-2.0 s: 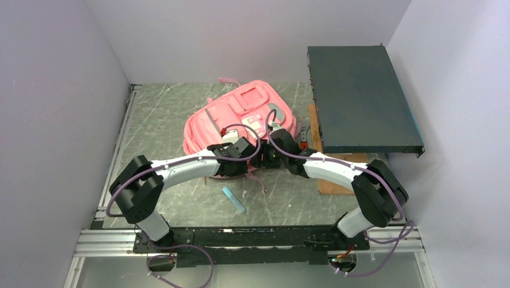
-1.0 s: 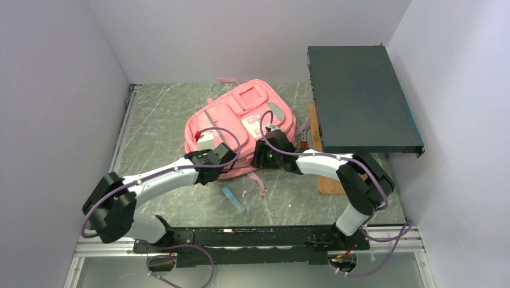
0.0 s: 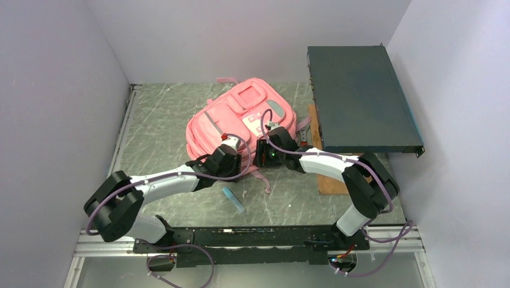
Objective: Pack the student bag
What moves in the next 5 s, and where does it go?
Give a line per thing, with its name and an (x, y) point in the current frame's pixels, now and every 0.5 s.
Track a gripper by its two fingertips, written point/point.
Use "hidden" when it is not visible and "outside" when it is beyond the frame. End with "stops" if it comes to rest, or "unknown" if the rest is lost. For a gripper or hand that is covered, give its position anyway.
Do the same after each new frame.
pink backpack: (241, 126) (241, 126) (241, 125) (240, 124) (242, 123) (241, 121) (240, 118) (240, 116) (242, 112) stops
red pen: hidden (207, 172) (201, 173) hidden hidden hidden (188, 163) (185, 160) (183, 160) (182, 160) hidden
robot's left gripper: (231, 172)/(240, 174) (229, 170)/(236, 171) (229, 167)/(231, 168) (203, 164)/(203, 164) (202, 160)/(213, 160) (179, 153)/(199, 150) (153, 161)/(174, 155) (156, 163)/(177, 158) (158, 163)/(178, 158) (175, 164)/(196, 161) (217, 159)/(230, 162)
robot's right gripper: (254, 162)/(264, 162) (252, 162)/(263, 161) (252, 162)/(262, 161) (254, 160)/(265, 160) (251, 159)/(265, 156) (228, 164)/(239, 148) (222, 159)/(230, 144) (220, 157)/(229, 141) (221, 146)/(225, 139) (230, 131)/(230, 131) (233, 133)/(233, 133)

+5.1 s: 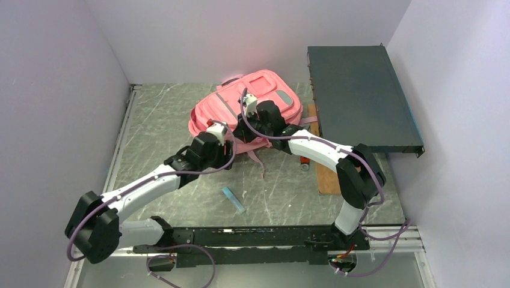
pink backpack: (245, 112) (245, 112) (244, 114) (243, 116) (244, 119) (245, 121) (247, 120) (248, 121) (248, 123) (252, 127) (253, 130)
robot's left gripper: (220, 156)/(234, 159) (225, 145)/(236, 146) (230, 143)/(230, 143) (216, 152)/(216, 152) (236, 161)/(237, 161) (221, 162)/(221, 162) (245, 161)/(245, 161) (248, 164)/(248, 164) (247, 166)/(247, 166) (233, 167)/(233, 167) (206, 155)/(206, 155)
robot's right gripper: (233, 134)/(233, 134) (233, 134)/(233, 134) (234, 135)/(234, 135) (256, 131)/(257, 130) (252, 148)/(263, 148) (259, 144)/(268, 143) (255, 143)/(272, 143) (246, 147)/(262, 151) (248, 152)/(258, 156) (267, 155)/(268, 156) (278, 155)/(278, 155)

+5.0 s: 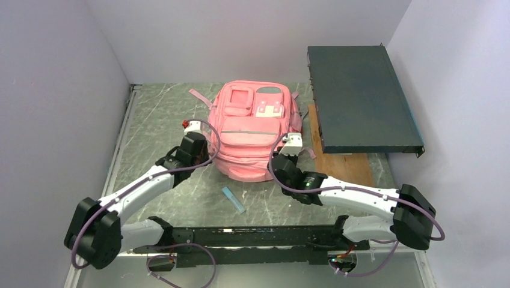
pink backpack: (253, 130) (253, 131) (253, 129) (252, 126) (250, 125) (250, 123) (249, 118) stops
robot's left gripper: (206, 154)/(206, 154) (207, 150)/(207, 150) (207, 142)/(207, 142) (194, 128)/(208, 126) (206, 149)/(225, 147) (205, 154)/(222, 148) (199, 147)/(217, 140) (200, 148)/(218, 141) (201, 150)/(218, 142) (205, 156)/(220, 147) (224, 140)/(242, 149)
robot's right gripper: (278, 155)/(278, 155) (277, 158)/(278, 158) (274, 157)/(274, 157) (253, 156)/(268, 149) (258, 135)/(275, 127) (256, 145)/(270, 133) (251, 143)/(266, 130) (250, 142)/(261, 132) (251, 146)/(253, 144) (225, 151)/(237, 144) (254, 133)/(263, 131)

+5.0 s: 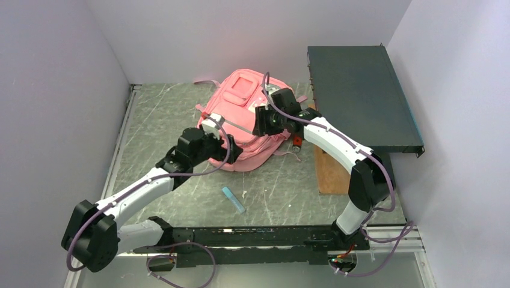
robot's left gripper: (223, 141)/(241, 148) (229, 136)/(242, 146) (232, 141)/(247, 148) (238, 143)/(250, 149) (242, 145)/(251, 149) (243, 146)/(243, 146) (243, 146)/(243, 146) (214, 140)/(214, 140) (205, 124)/(205, 124) (199, 129)/(215, 126) (213, 132)/(224, 125)
robot's right gripper: (253, 133)/(263, 131) (256, 134)/(265, 133) (256, 136)/(264, 135) (255, 136)/(263, 135) (254, 137)/(262, 136) (258, 141)/(262, 141) (256, 145)/(264, 147) (264, 146)/(264, 146) (261, 141)/(262, 141) (245, 159)/(258, 151) (236, 210)/(245, 196)

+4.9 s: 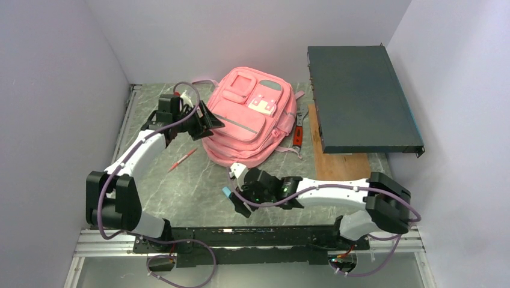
light blue highlighter: (233, 200) (233, 200) (234, 192) (236, 184) (245, 176) (252, 167) (244, 140) (239, 139) (237, 128) hidden hidden
robot's left gripper: (213, 133)/(224, 126) (213, 139)/(223, 137) (223, 140)/(231, 135) (226, 138)/(234, 130) (225, 138)/(234, 131) (226, 129)/(232, 125) (228, 126)/(229, 126) (228, 125)/(228, 125) stops
robot's right gripper: (236, 209)/(246, 195) (238, 210)/(243, 203) (239, 205)/(242, 202) (243, 193)/(247, 189) (256, 180)/(260, 177) (257, 176)/(261, 174) (248, 151)/(252, 149) (241, 150)/(245, 148) (243, 150)/(246, 147) (240, 138)/(244, 135) (240, 133)/(243, 130)

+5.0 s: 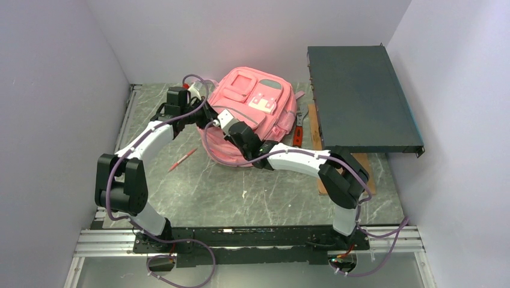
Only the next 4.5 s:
red pen: (182, 160) (182, 160) (182, 160) (182, 160) (183, 160) (184, 162) (184, 162) (194, 159) (215, 153) (216, 152)
robot's left gripper: (226, 121)/(226, 121) (220, 118)/(220, 118) (202, 121)/(212, 116) (169, 149)/(190, 144) (174, 159)/(192, 158) (179, 162)/(189, 162) (185, 163)/(185, 163) (193, 153)/(193, 153) (216, 151)/(216, 151) (218, 151)/(218, 151)
robot's right gripper: (240, 133)/(243, 129) (232, 127)/(236, 121) (237, 131)/(248, 118) (227, 169)/(240, 154) (231, 177)/(241, 161) (232, 173)/(245, 158) (234, 166)/(250, 154) (231, 166)/(247, 156) (220, 167)/(228, 161) (220, 164)/(223, 161)

